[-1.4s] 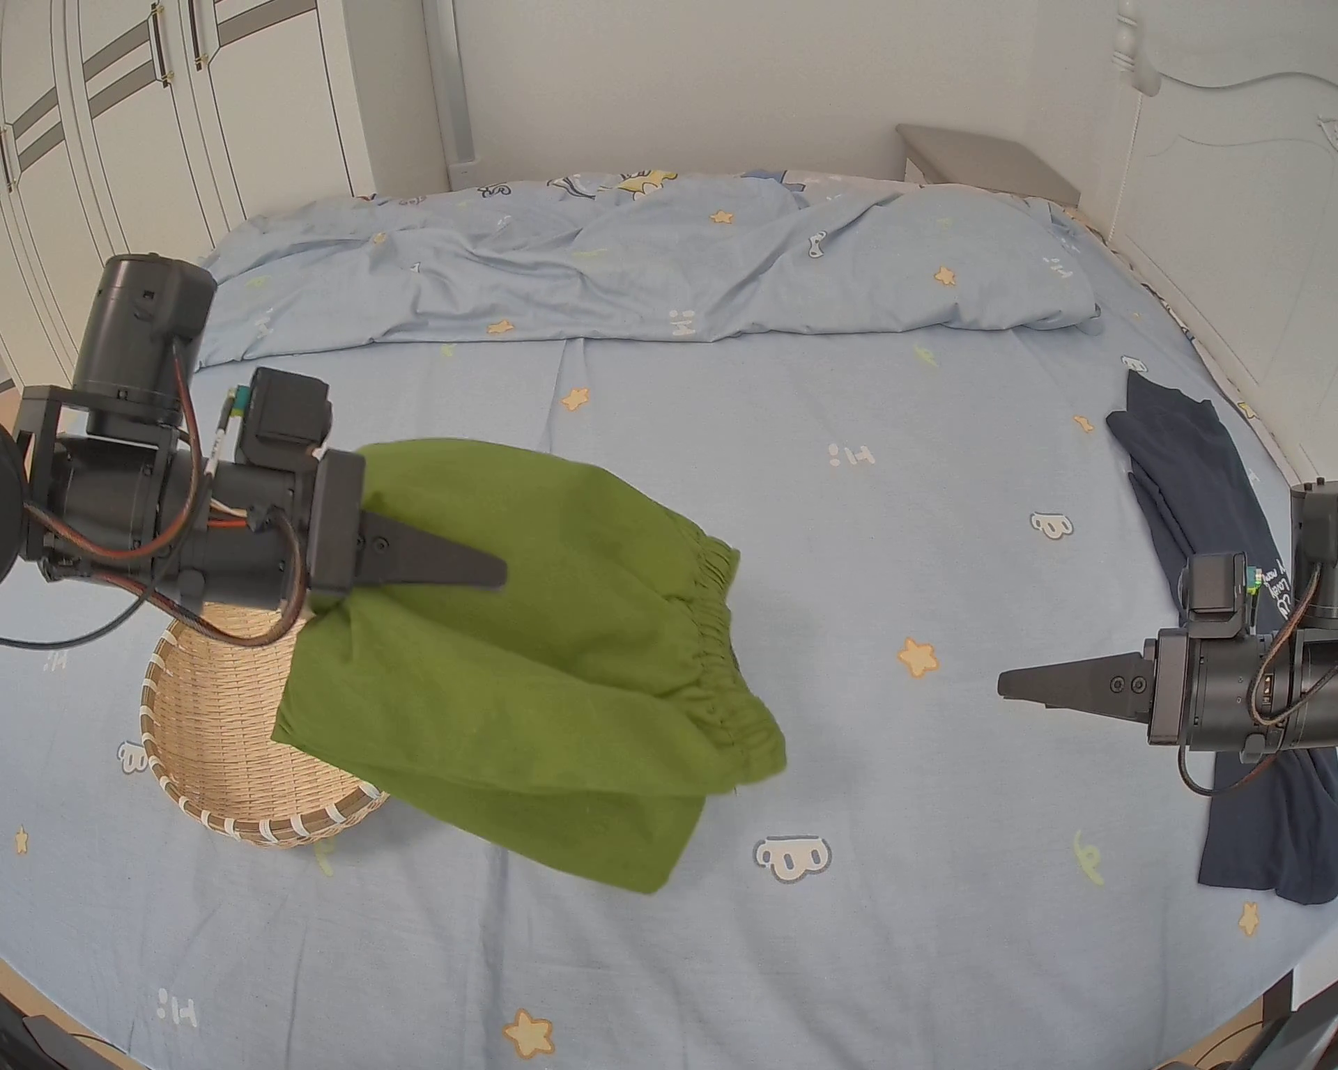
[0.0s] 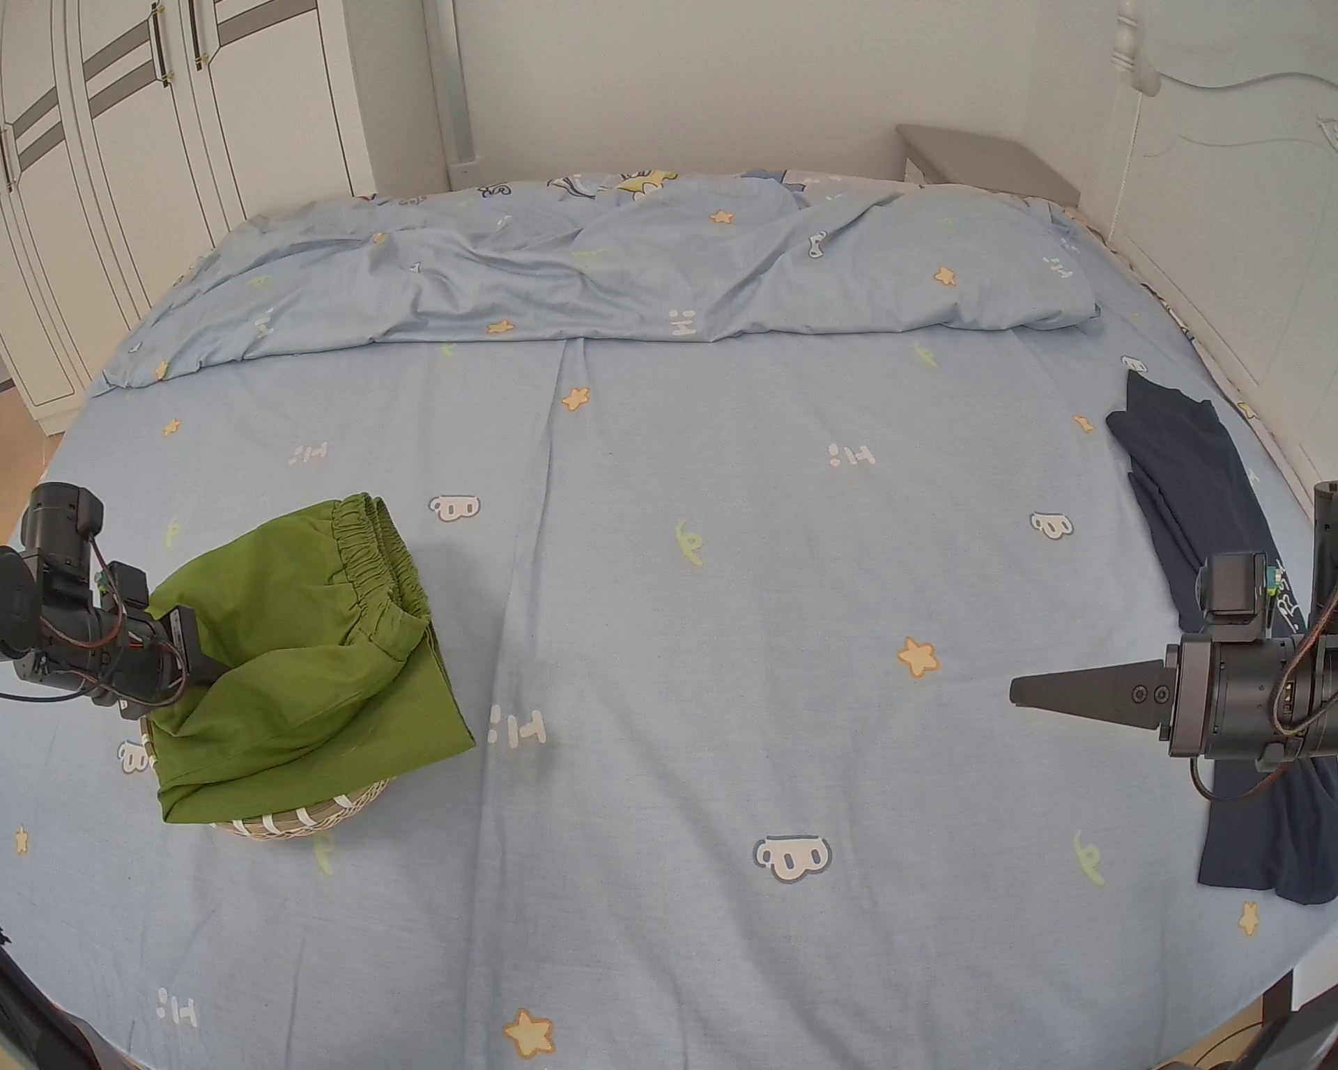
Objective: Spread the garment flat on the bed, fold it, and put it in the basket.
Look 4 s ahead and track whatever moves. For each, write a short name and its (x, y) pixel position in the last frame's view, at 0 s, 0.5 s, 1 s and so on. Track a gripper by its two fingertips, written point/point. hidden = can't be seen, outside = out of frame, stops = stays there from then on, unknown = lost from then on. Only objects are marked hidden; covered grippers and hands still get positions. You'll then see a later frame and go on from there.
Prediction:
robot's left gripper: (222, 675)/(228, 671) (254, 700)/(261, 696) (187, 663)/(261, 630) (91, 636)/(175, 608) (27, 833)/(97, 847) (68, 895)/(158, 960) (59, 900)/(145, 941) (35, 890)/(119, 921) (69, 899)/(169, 962)
robot's right gripper: (1008, 691)/(1045, 694) (1009, 691)/(1046, 693) (1013, 685)/(1050, 687) (1074, 784)/(1104, 749) (1152, 977)/(1176, 891) (1192, 1016)/(1240, 917) (1232, 960)/(1301, 907) (1322, 837)/outside (1258, 898)/(1329, 845)

